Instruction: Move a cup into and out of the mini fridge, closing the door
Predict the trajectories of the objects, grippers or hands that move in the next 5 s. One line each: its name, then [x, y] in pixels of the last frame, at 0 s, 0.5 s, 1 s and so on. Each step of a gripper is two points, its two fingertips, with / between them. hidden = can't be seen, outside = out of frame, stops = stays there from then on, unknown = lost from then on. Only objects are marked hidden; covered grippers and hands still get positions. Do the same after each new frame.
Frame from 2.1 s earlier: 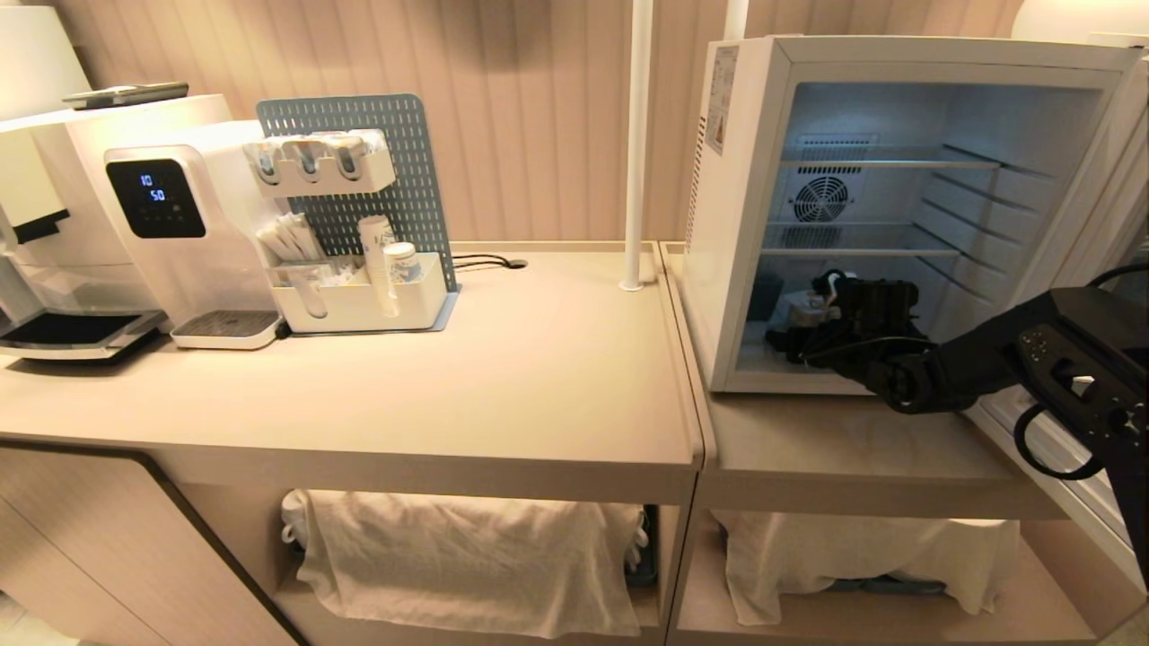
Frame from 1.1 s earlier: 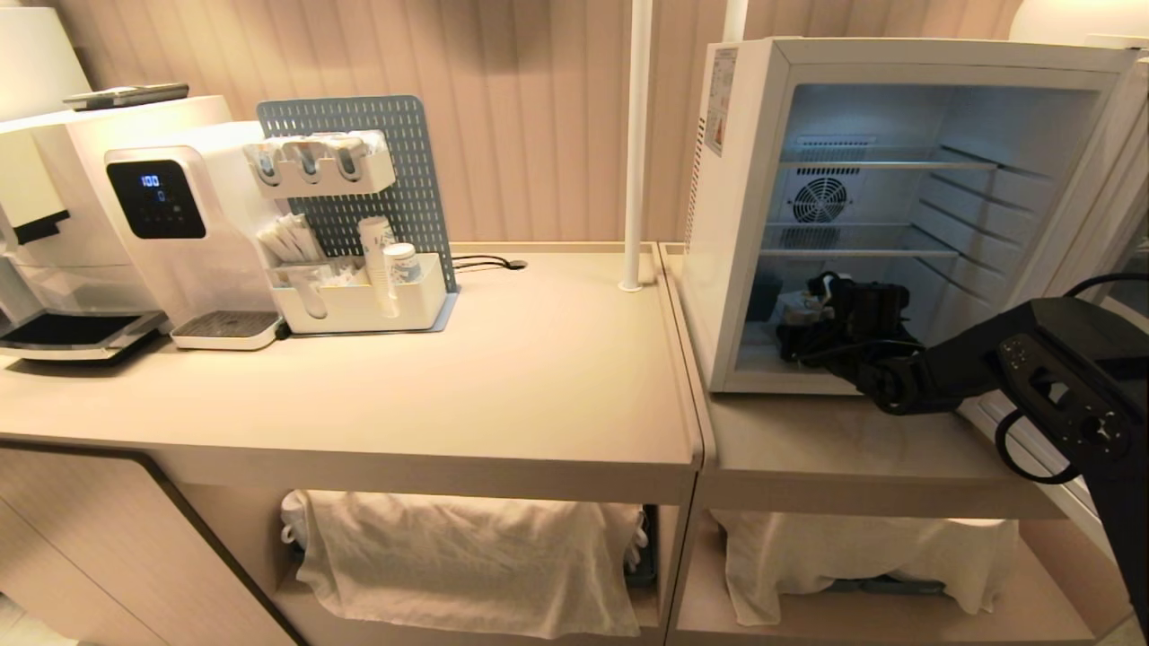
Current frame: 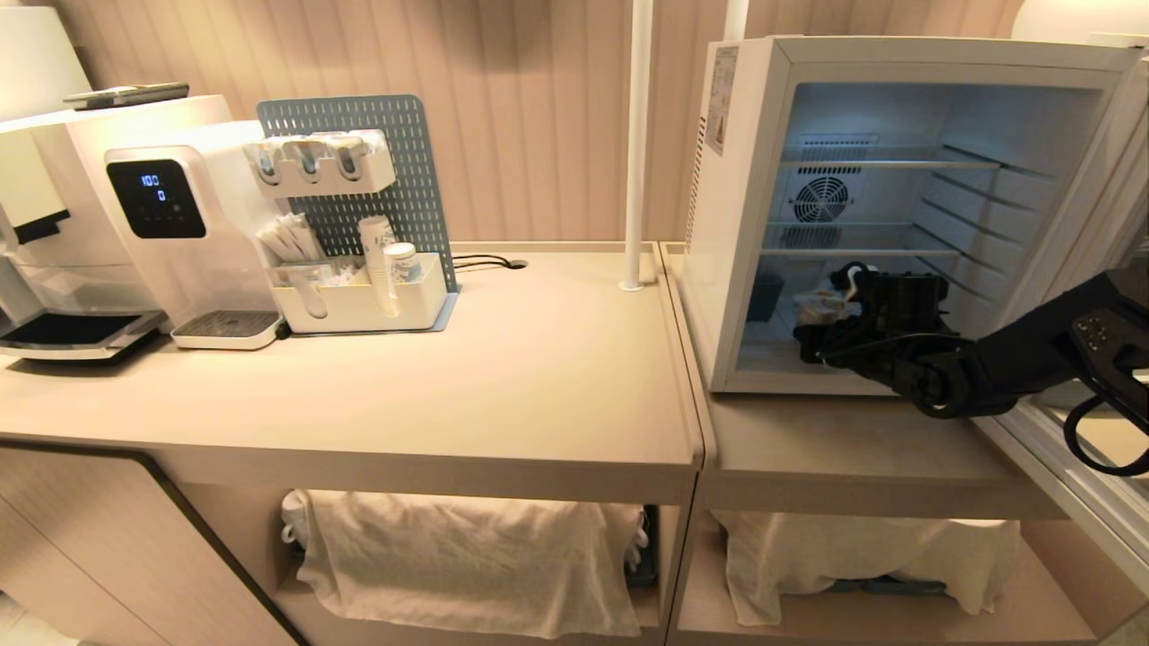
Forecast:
white yogurt cup with orange-marked lid: [819, 319] [848, 331] [890, 351] [1030, 336] hidden hidden hidden hidden hidden hidden hidden
white yogurt cup with printed lid: [833, 305] [833, 305] [833, 305] [833, 305] [833, 305] [833, 305] [833, 305] [868, 305] [910, 305] [969, 303] [1022, 303]
robot's right gripper: [780, 340]/[808, 339] [792, 354]/[820, 353] [827, 380]/[859, 378] [924, 370]/[965, 368] outside outside outside stops

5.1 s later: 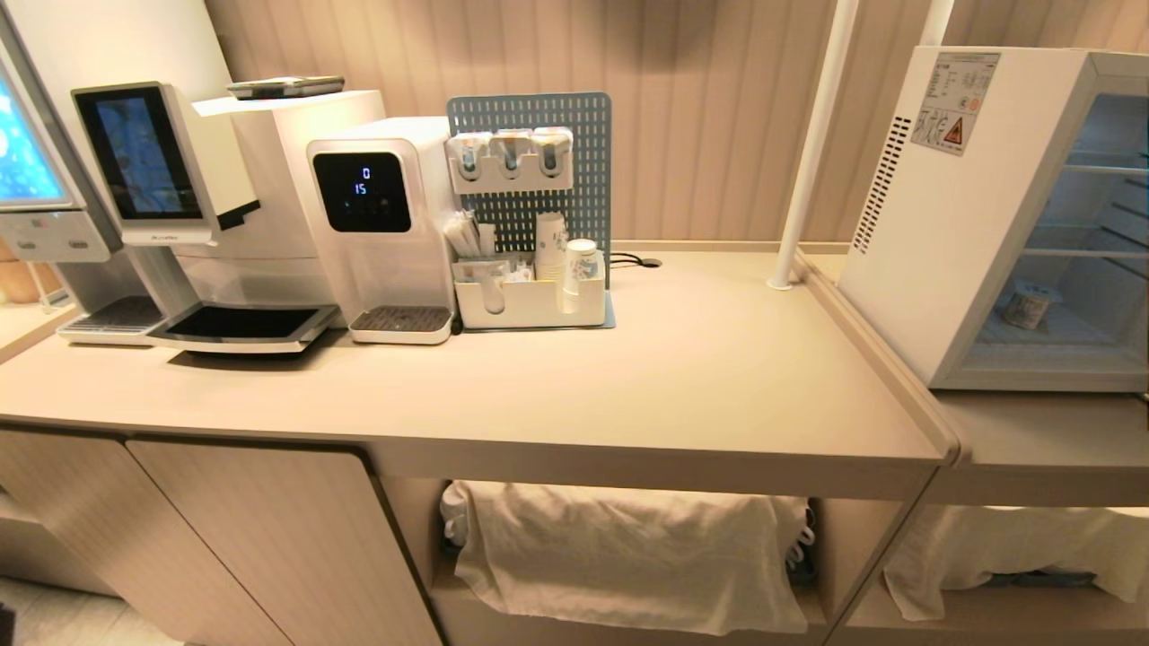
white yogurt cup with orange-marked lid: hidden hidden hidden hidden hidden hidden hidden hidden hidden [1057, 408] [907, 381]
robot's right gripper: outside outside outside outside outside outside outside outside [1123, 499]/outside [954, 460]/[978, 443] [825, 418]/[847, 407]

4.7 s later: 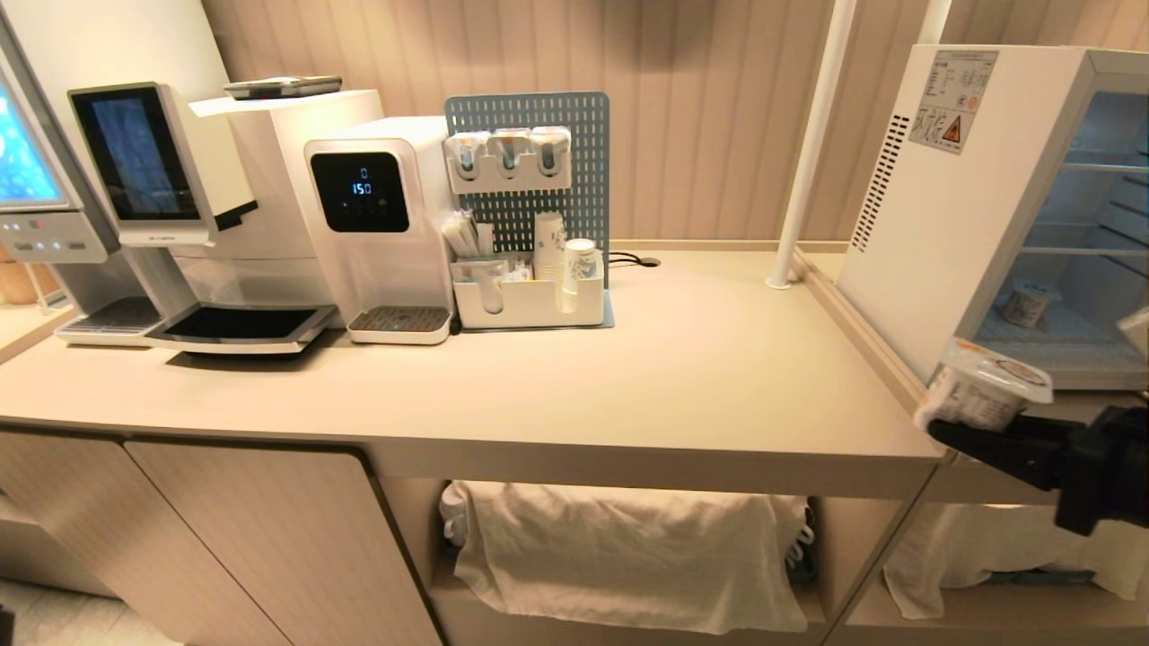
white yogurt cup with orange-marked lid: [980, 395] [878, 376] [876, 382] [830, 365] [783, 348] [750, 354] [747, 366] stops
robot's right gripper: [897, 442]/[920, 428] [815, 419]/[837, 409] [816, 423]/[838, 413] [811, 411]/[833, 402] [748, 382]/[767, 374] [716, 379]/[735, 374] [720, 391]/[740, 386] [719, 397]/[739, 392] [716, 404]/[749, 395] [730, 416]/[774, 404] [808, 417]/[844, 407]

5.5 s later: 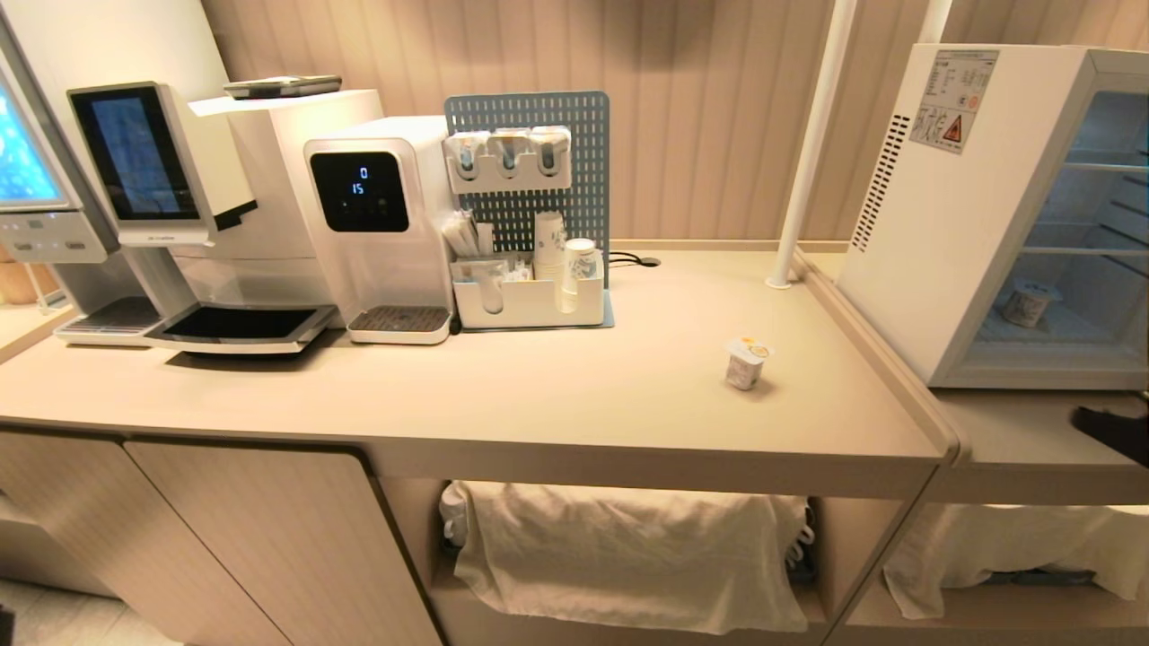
white yogurt cup with orange-marked lid: [747, 362] [747, 362] [746, 363] [740, 364] [689, 366] [627, 368] [562, 369] [535, 381] [518, 396] [517, 411] [517, 411]
white yogurt cup with printed lid: [1029, 303] [1029, 303] [1028, 303] [1022, 303] [977, 303] [918, 305] [856, 305] [840, 315] [837, 326] [849, 336] [849, 336]
robot's right gripper: [1035, 431]/[1038, 431] outside outside outside outside outside outside outside outside outside outside

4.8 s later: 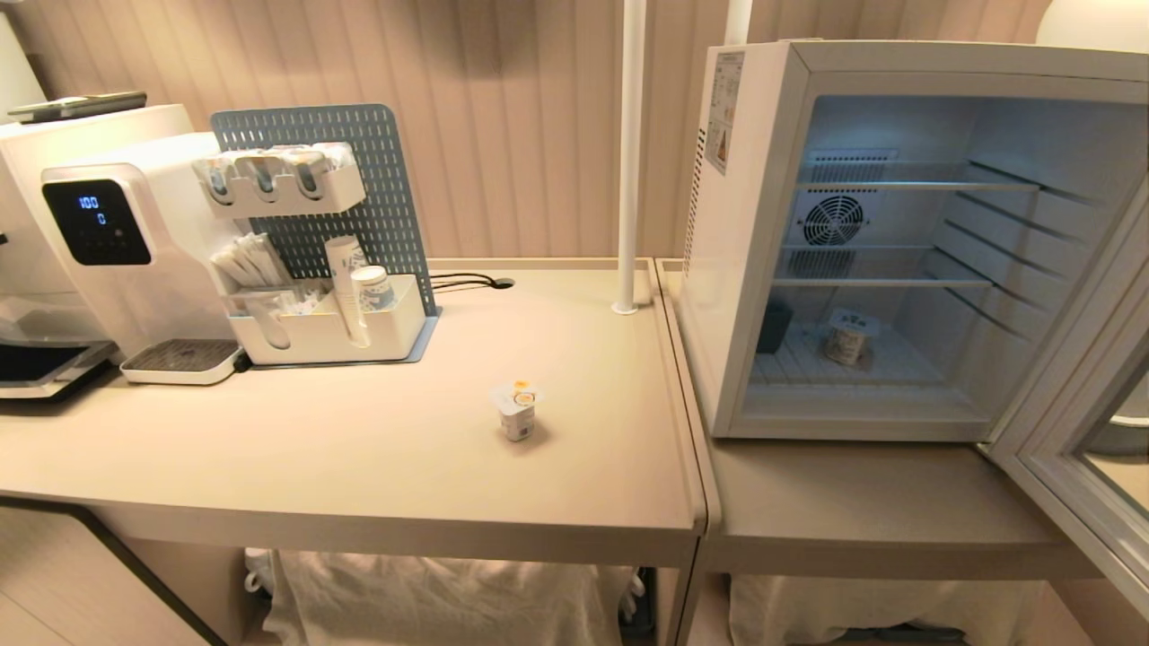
robot's right gripper: outside [930, 413]/[932, 413] [825, 379]/[827, 379] [826, 371]/[827, 371] [803, 378]/[837, 378] [787, 363]/[834, 363] [787, 371]/[837, 370] [796, 376]/[838, 377] [810, 391]/[847, 390] [822, 396]/[856, 395] [864, 397]/[866, 397]

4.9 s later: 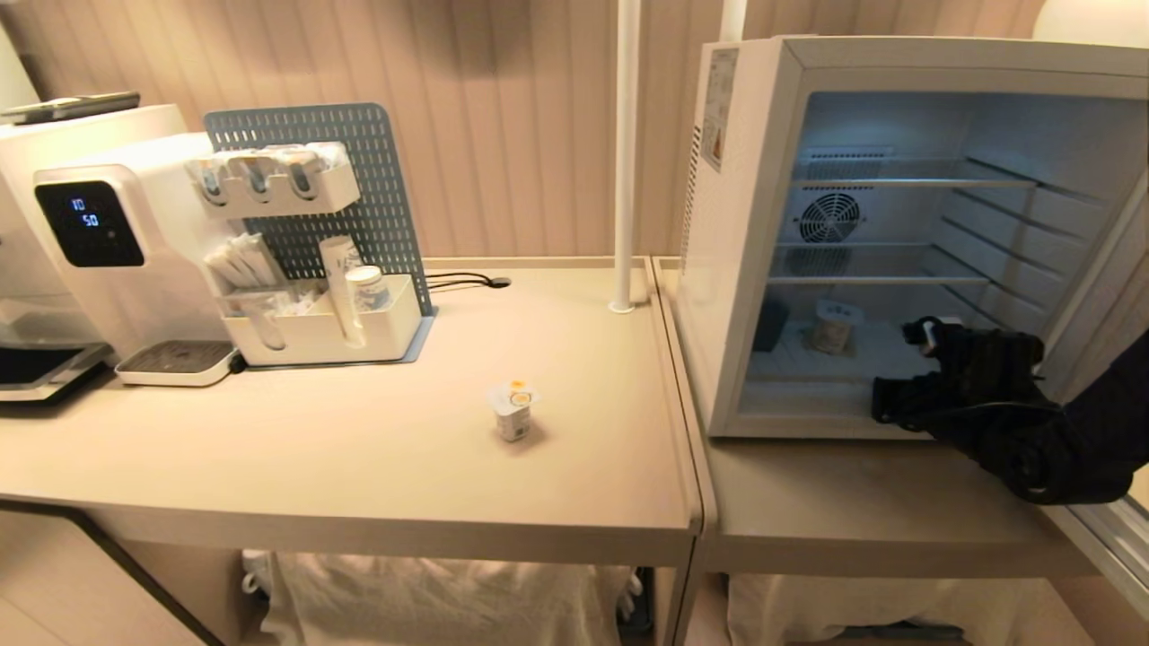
white yogurt cup with printed lid: [833, 327] [838, 327] [838, 327] [838, 327] [838, 327] [836, 327] [838, 328] [845, 332] [852, 335] [866, 345] [887, 362]
robot's right gripper: [853, 400]/[872, 399] [871, 386]/[873, 386] [854, 366]/[856, 366] [834, 361]/[847, 360] [799, 362]/[844, 359] [784, 361]/[840, 358] [779, 367]/[838, 364] [789, 372]/[829, 370] [804, 375]/[827, 374] [818, 397]/[843, 396] [835, 395]/[862, 393]

